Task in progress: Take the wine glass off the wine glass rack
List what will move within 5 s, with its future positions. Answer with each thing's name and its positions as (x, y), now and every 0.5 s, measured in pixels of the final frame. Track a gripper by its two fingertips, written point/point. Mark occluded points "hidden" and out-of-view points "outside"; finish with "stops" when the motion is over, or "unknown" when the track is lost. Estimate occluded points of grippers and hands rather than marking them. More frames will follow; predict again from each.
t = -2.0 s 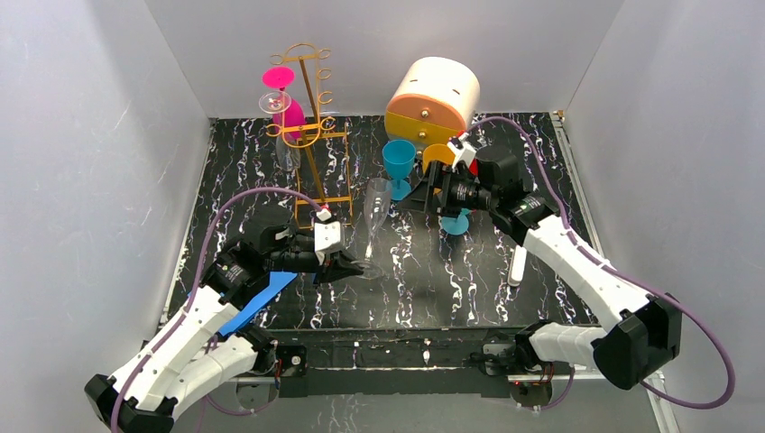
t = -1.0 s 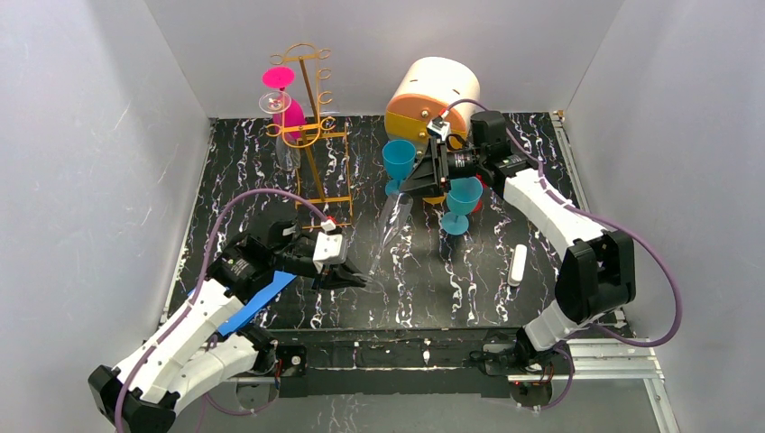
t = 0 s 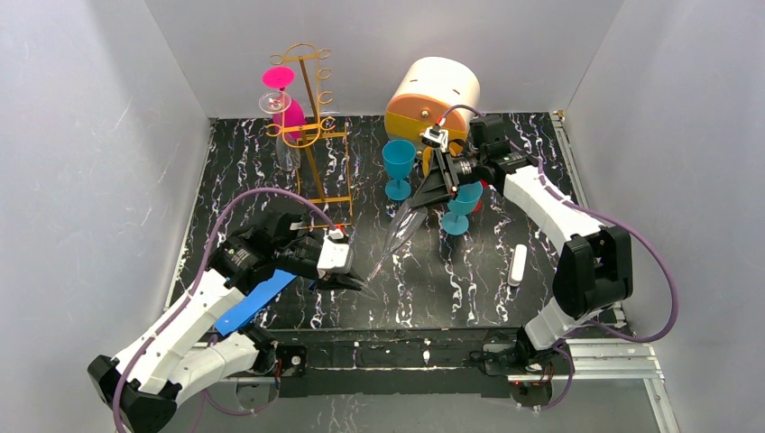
clear champagne flute: (393, 242) (394, 241) (394, 240) (394, 239) (394, 241) (395, 245) (401, 243) (420, 235) (423, 227) (421, 216) (417, 202)
robot's left gripper: (363, 283)/(362, 285) (360, 278)/(360, 281) (358, 273)/(357, 276) (357, 269)/(357, 272) (349, 242)/(353, 281) (343, 241)/(348, 285) (334, 224)/(349, 265) (314, 205)/(346, 230) (310, 212)/(346, 227) (306, 215)/(342, 228) (297, 213)/(335, 226)
robot's right gripper: (408, 204)/(408, 207) (409, 209)/(410, 210) (409, 210)/(409, 211) (409, 209)/(409, 210) (406, 214)/(406, 214) (405, 218)/(406, 218) (414, 215)/(415, 216) (428, 212)/(430, 212) (421, 208)/(424, 207) (413, 200)/(416, 199) (408, 195)/(410, 194)

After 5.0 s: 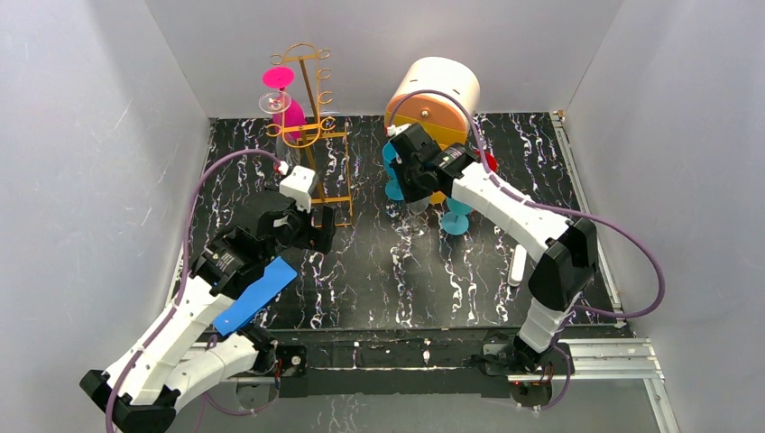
robot's left gripper: (298, 213)/(335, 227) (295, 215)/(333, 228) (296, 217)/(333, 230) (296, 218)/(334, 230) (288, 217)/(327, 225) (278, 232)/(317, 234) (255, 237)/(293, 228) (240, 230)/(274, 210) (213, 167)/(246, 139) (232, 121)/(258, 102) (257, 106)/(271, 94)
robot's right gripper: (408, 197)/(410, 196) (412, 194)/(414, 193) (413, 194)/(415, 193) (414, 192)/(416, 191) (417, 189)/(419, 188) (417, 189)/(421, 187) (412, 180)/(426, 174) (414, 177)/(438, 168) (424, 204)/(450, 196) (430, 206)/(455, 199) (424, 211)/(450, 206)

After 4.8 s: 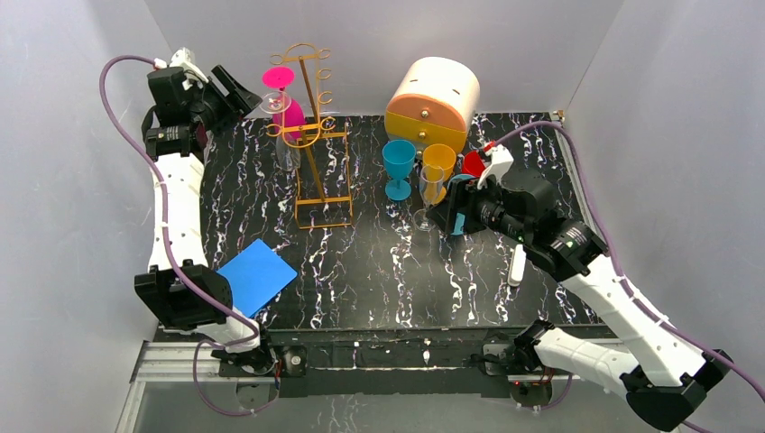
clear champagne flute: (282, 132) (282, 132) (282, 131) (278, 130) (278, 130) (273, 129) (268, 126) (267, 124) (267, 123) (256, 123) (261, 159)
robot's left gripper: (241, 113)/(260, 98) (266, 108)/(274, 100) (269, 105)/(273, 101) (269, 102)/(271, 99) (270, 99)/(271, 97) (269, 101)/(270, 98) (267, 104)/(269, 102) (266, 100)/(267, 99) (263, 97)/(263, 96) (251, 93)/(252, 92) (226, 103)/(227, 102)

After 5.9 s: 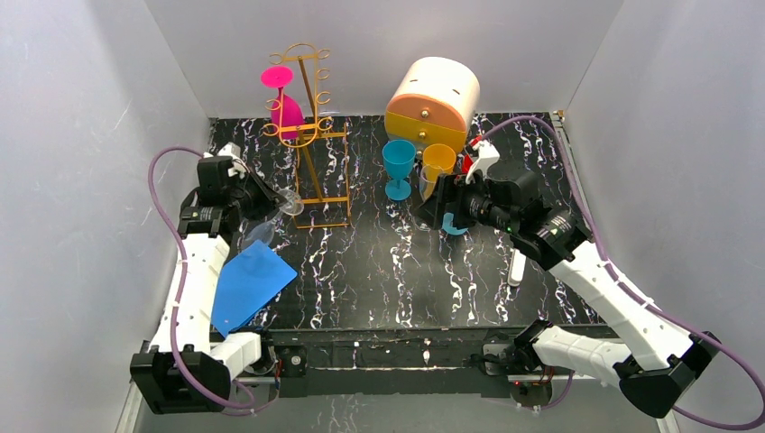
clear champagne flute: (270, 221) (311, 227) (350, 243) (370, 236) (384, 231) (385, 229) (386, 227) (386, 230) (384, 236) (381, 233) (390, 229)
robot's left gripper: (283, 199)/(284, 198) (320, 215)/(321, 214) (372, 236)/(373, 236) (381, 225)/(382, 225) (384, 225)/(385, 225) (384, 236)/(388, 240) (387, 236)/(391, 239) (390, 239)/(391, 240) (382, 256)/(383, 257) (371, 267)/(371, 269) (373, 273)/(372, 275)
robot's right gripper: (416, 211)/(443, 206) (405, 216)/(431, 214) (376, 219)/(391, 220) (384, 228)/(392, 227) (388, 225)/(388, 225) (391, 221)/(391, 221) (391, 224)/(391, 224) (392, 226)/(392, 226) (396, 206)/(411, 203) (404, 195)/(419, 198) (414, 181)/(421, 188)

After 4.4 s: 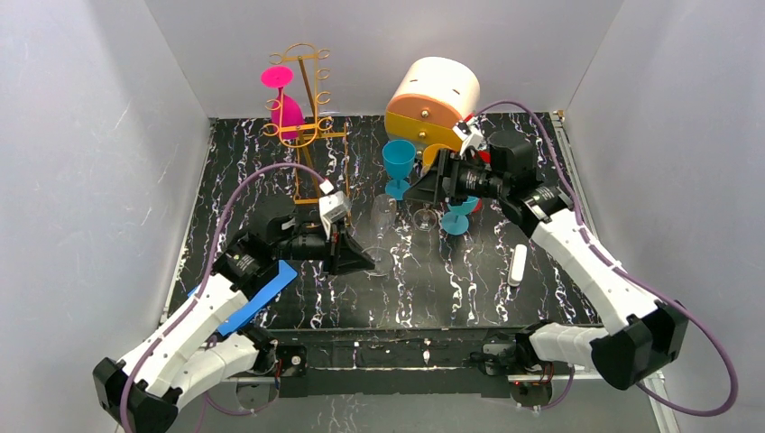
clear champagne flute: (380, 236) (389, 229) (396, 230) (399, 230) (401, 231) (402, 232) (402, 233) (399, 233) (405, 228) (427, 227) (446, 240)
robot's left gripper: (375, 263)/(375, 265) (370, 272)/(370, 274) (374, 274)/(374, 276) (373, 270)/(373, 273) (371, 272)/(371, 274) (366, 266)/(365, 269) (362, 263)/(361, 268) (357, 244)/(356, 272) (339, 223)/(353, 263) (311, 207)/(346, 225) (292, 202)/(332, 211)
robot's right gripper: (404, 194)/(419, 195) (415, 185)/(425, 191) (413, 177)/(415, 181) (418, 188)/(418, 192) (420, 190)/(419, 193) (420, 196)/(420, 196) (421, 199)/(421, 199) (417, 201)/(417, 201) (419, 196)/(419, 196) (439, 206)/(439, 206) (458, 219)/(459, 219)

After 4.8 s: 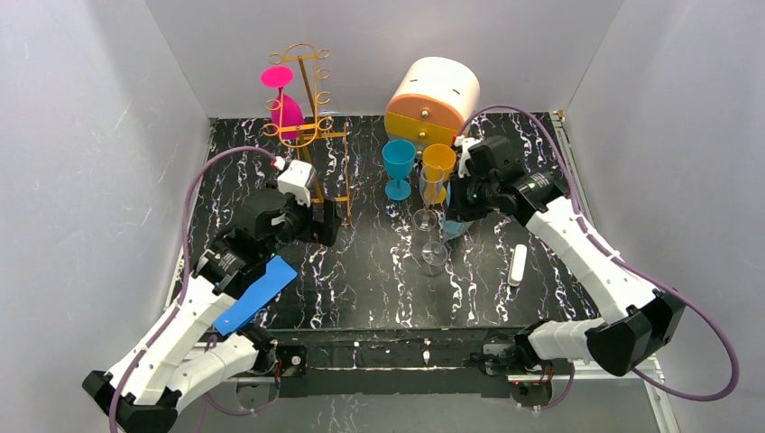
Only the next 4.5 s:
clear champagne flute: (443, 242) (451, 236) (459, 230) stops
robot's left gripper: (304, 206)/(341, 218) (289, 200)/(329, 208) (286, 198)/(327, 203) (262, 193)/(303, 190) (241, 182)/(283, 173) (217, 123)/(260, 113) (222, 99)/(254, 82) (247, 83)/(262, 70) (260, 82)/(269, 72) (268, 79)/(271, 75)
robot's right gripper: (449, 215)/(450, 215) (462, 217)/(463, 217) (459, 217)/(460, 217) (455, 214)/(460, 213) (453, 211)/(463, 209) (442, 198)/(456, 194) (423, 202)/(437, 200) (412, 204)/(424, 204) stops

